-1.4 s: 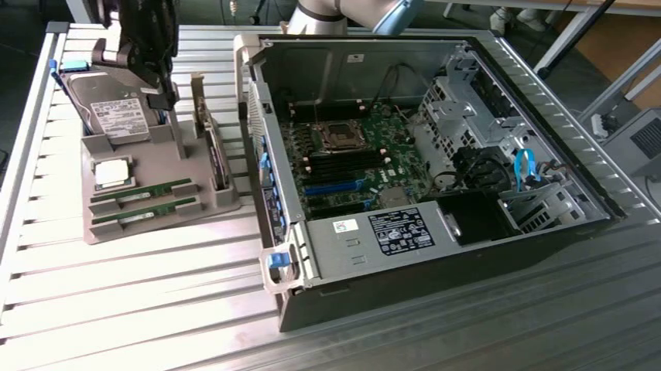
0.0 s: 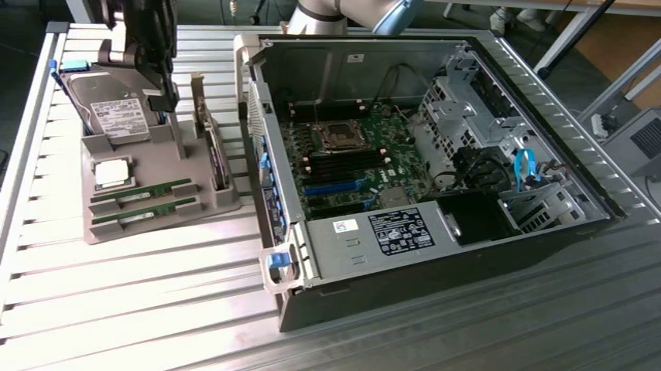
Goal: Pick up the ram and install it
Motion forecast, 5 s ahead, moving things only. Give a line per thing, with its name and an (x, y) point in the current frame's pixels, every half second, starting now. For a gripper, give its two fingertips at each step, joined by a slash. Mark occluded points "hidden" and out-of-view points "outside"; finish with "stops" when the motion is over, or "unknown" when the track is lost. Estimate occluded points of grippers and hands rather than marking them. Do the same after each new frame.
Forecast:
gripper: (167, 106)/(167, 108) (168, 107)/(167, 108) (169, 108)/(169, 110) (171, 108)/(171, 110) (172, 108)/(173, 110) (174, 109)/(174, 110) (174, 105)/(174, 107) (174, 94)/(174, 96) (161, 96)/(161, 98) (160, 93)/(161, 100) (159, 90)/(162, 105)

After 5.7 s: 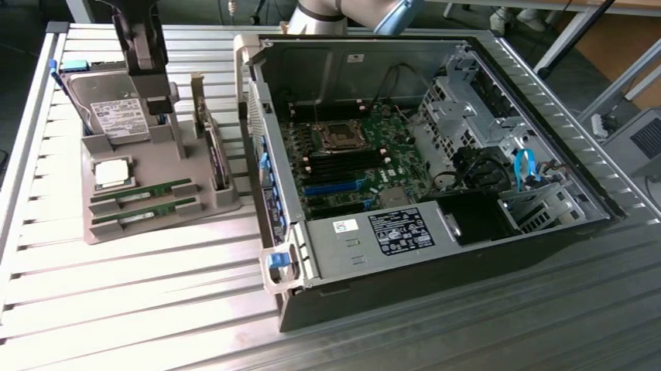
gripper: (159, 95)/(162, 110) (160, 101)/(163, 116) (159, 106)/(162, 121) (158, 112)/(161, 126) (158, 115)/(161, 130) (158, 120)/(160, 135) (158, 124)/(160, 138) (158, 127)/(161, 142) (158, 131)/(161, 146) (158, 135)/(161, 149) (158, 139)/(161, 153)

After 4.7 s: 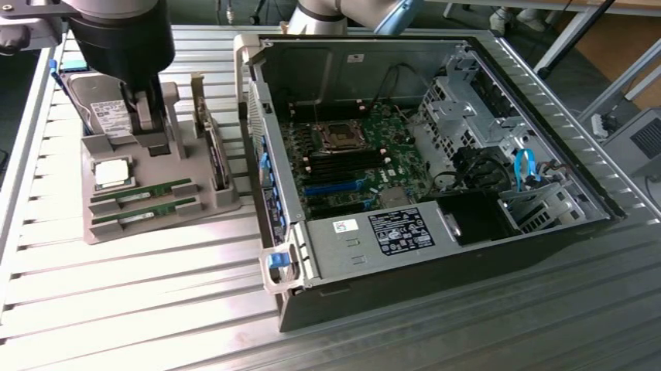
gripper: (158, 136)/(161, 151) (158, 140)/(161, 154) (158, 142)/(160, 156) (157, 145)/(160, 159) (156, 148)/(159, 162) (155, 150)/(158, 164) (155, 154)/(157, 168) (155, 157)/(158, 171) (157, 161)/(159, 175) (157, 164)/(159, 178) (157, 167)/(159, 180)

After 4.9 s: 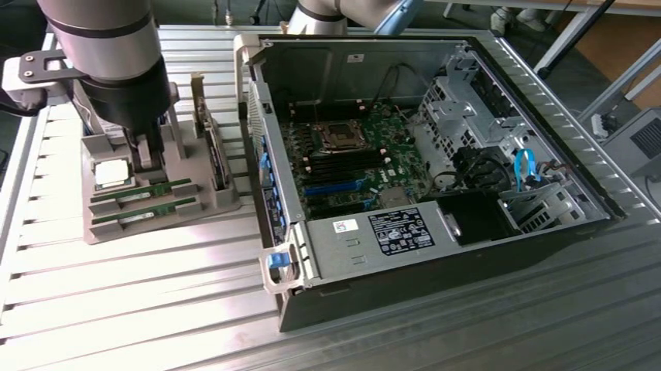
gripper: (157, 166)/(159, 180) (158, 170)/(160, 184) (158, 173)/(160, 187) (158, 176)/(161, 190) (159, 178)/(161, 192) (159, 181)/(162, 195) (159, 185)/(162, 199) (160, 189)/(162, 203) (160, 193)/(163, 207) (160, 196)/(163, 210) (155, 198)/(158, 212)

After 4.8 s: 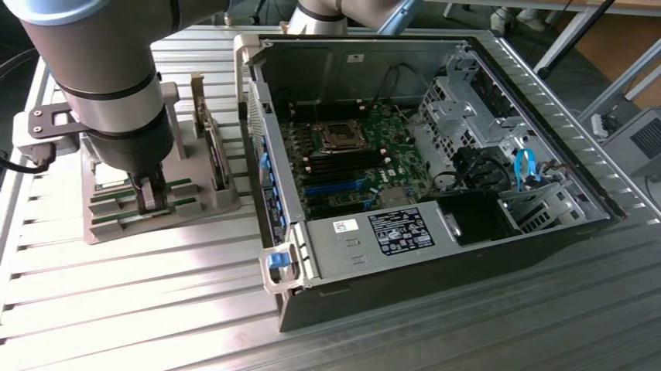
gripper: (158, 198)/(161, 212) (151, 199)/(154, 213) (151, 199)/(154, 213) (151, 199)/(154, 213) (150, 199)/(153, 213) (148, 199)/(150, 213) (148, 199)/(151, 212) (149, 201)/(152, 215) (150, 202)/(153, 216) (150, 203)/(153, 217) (152, 209)/(152, 210)

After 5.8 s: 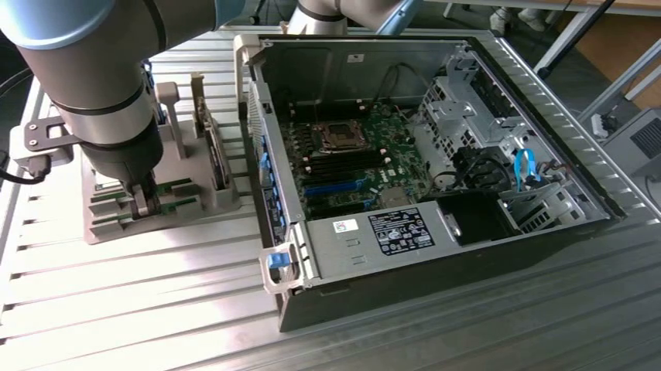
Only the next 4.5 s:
green RAM stick: (144, 212) (143, 211) (142, 209) (142, 208) (141, 206) (139, 204) (137, 201) (136, 199) stops
gripper: (152, 209)/(152, 210) (151, 208)/(151, 209) (150, 206)/(150, 207) (150, 205)/(150, 206) (148, 202)/(149, 203) (147, 200)/(147, 201) (146, 197)/(146, 197) (145, 195)/(145, 195) stops

